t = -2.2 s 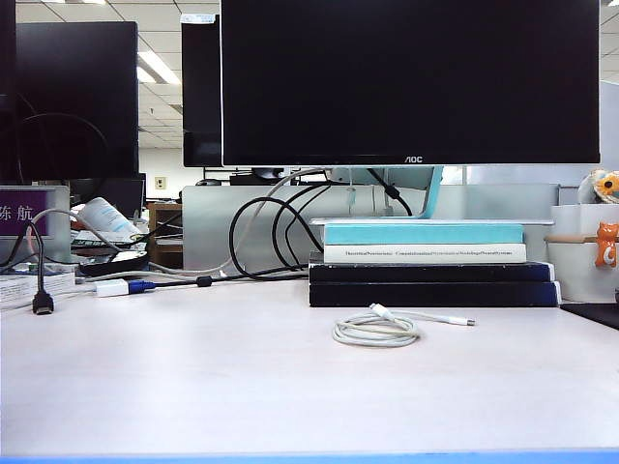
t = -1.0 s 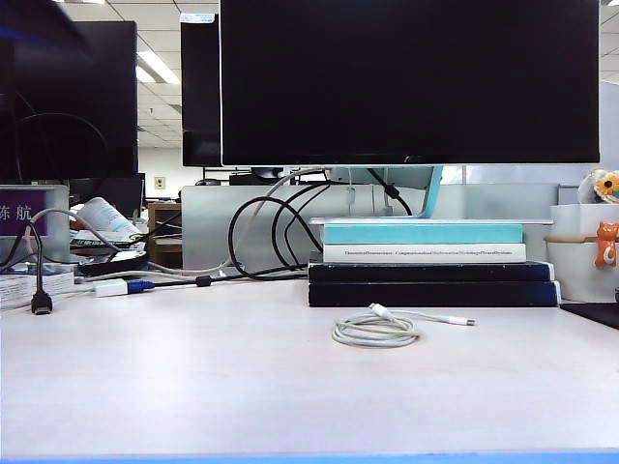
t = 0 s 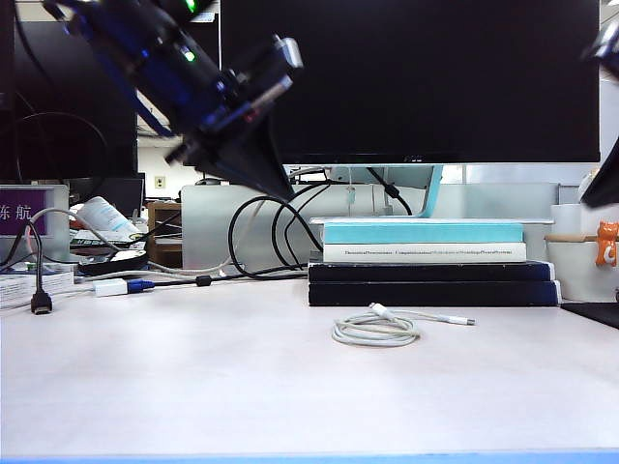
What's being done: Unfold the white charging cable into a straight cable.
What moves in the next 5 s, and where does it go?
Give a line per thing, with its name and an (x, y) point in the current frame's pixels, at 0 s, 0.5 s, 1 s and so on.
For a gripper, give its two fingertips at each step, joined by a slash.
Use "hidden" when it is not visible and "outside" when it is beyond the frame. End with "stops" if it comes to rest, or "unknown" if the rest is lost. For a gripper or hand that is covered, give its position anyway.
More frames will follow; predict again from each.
white charging cable: (386, 328) (386, 328) (386, 328) (386, 328) (386, 328) (386, 328) (391, 326) (396, 311) (394, 232) (401, 123) (422, 38)
robot's left gripper: (292, 199)/(293, 198) (294, 222)/(298, 220) (292, 237)/(322, 229) (291, 241)/(332, 226) (293, 240)/(333, 224) (293, 240)/(334, 224) (293, 240)/(334, 224) (284, 239)/(328, 227) (287, 231)/(335, 217) (311, 177)/(357, 153) (396, 84)/(423, 10)
robot's right gripper: (589, 200)/(590, 201) (516, 211)/(524, 214) (477, 263)/(492, 265) (479, 276)/(490, 276) (457, 301)/(468, 301) (439, 321)/(452, 318) (447, 322)/(448, 322) (451, 299)/(452, 299) (440, 171)/(442, 172) (465, 22)/(466, 24) outside

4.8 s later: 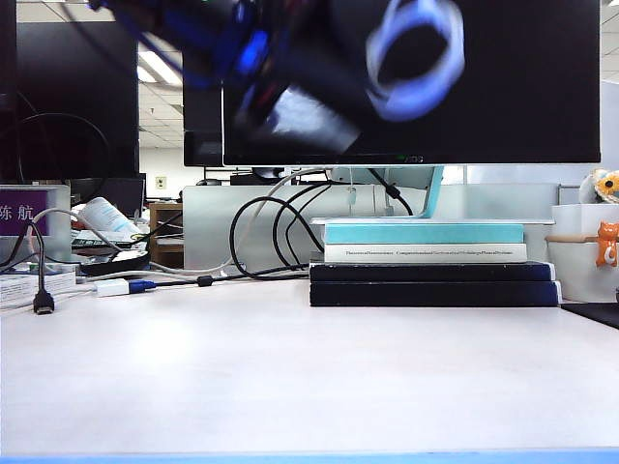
white charging cable: (417, 50) (430, 21) (424, 8) hidden hidden hidden (488, 12) hidden hidden hidden hidden
robot's left gripper: (349, 146)/(388, 105) (413, 39)/outside outside outside outside outside (493, 11)/(496, 4) outside outside (508, 23)/outside outside

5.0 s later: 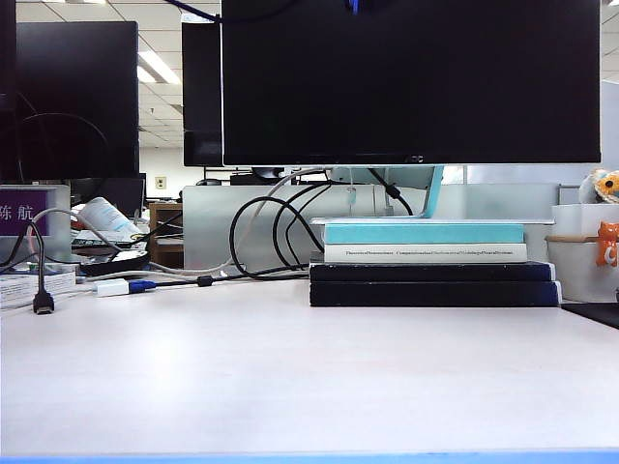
white charging cable: hidden hidden hidden hidden hidden hidden hidden (486, 37) (476, 111) (368, 26) hidden
robot's left gripper: outside outside outside outside outside outside outside outside outside (347, 9)/outside outside
robot's right gripper: outside outside outside outside outside outside outside outside (500, 1)/(501, 2) outside outside

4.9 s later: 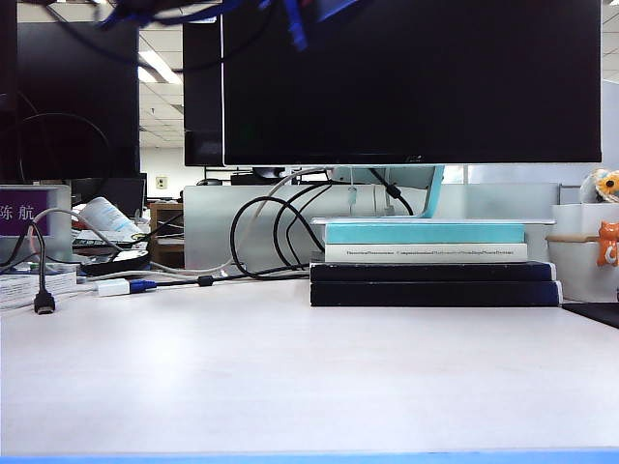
white charging cable: hidden hidden hidden hidden hidden hidden (355, 66) (405, 49) (433, 55) (439, 51) (474, 82)
robot's left gripper: outside outside outside outside outside outside (334, 44)/(335, 42) (381, 42)/(383, 43) (378, 10)/(379, 11) (404, 32)/(403, 35) outside

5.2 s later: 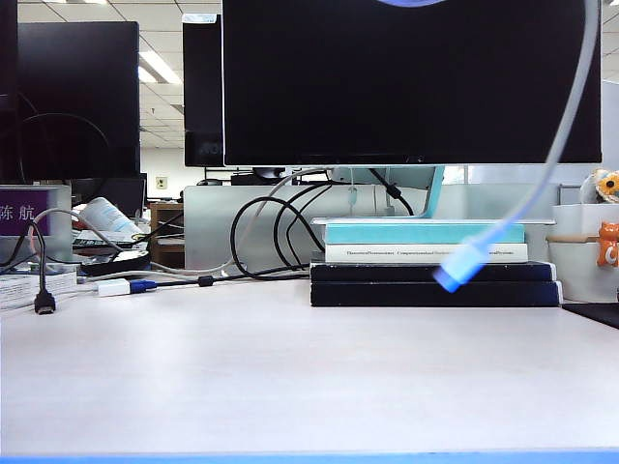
white charging cable: (513, 121) (537, 242) hidden (610, 196) (611, 227) (582, 244) (573, 242) (615, 215) hidden (559, 82) hidden

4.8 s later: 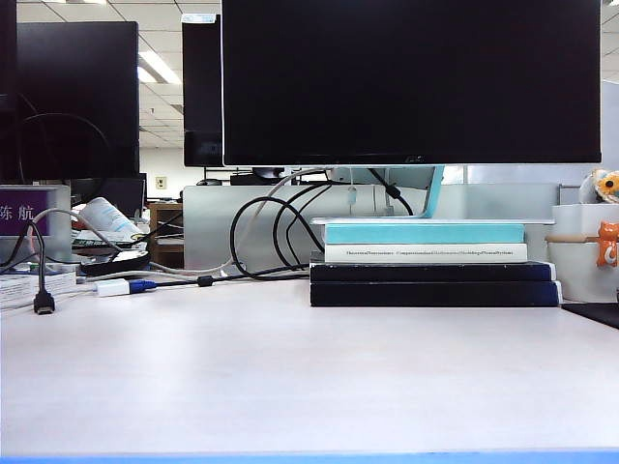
white charging cable: hidden (540, 87) (510, 59) (435, 26) (433, 23) (411, 13) hidden hidden (428, 68) (458, 32) (464, 25)

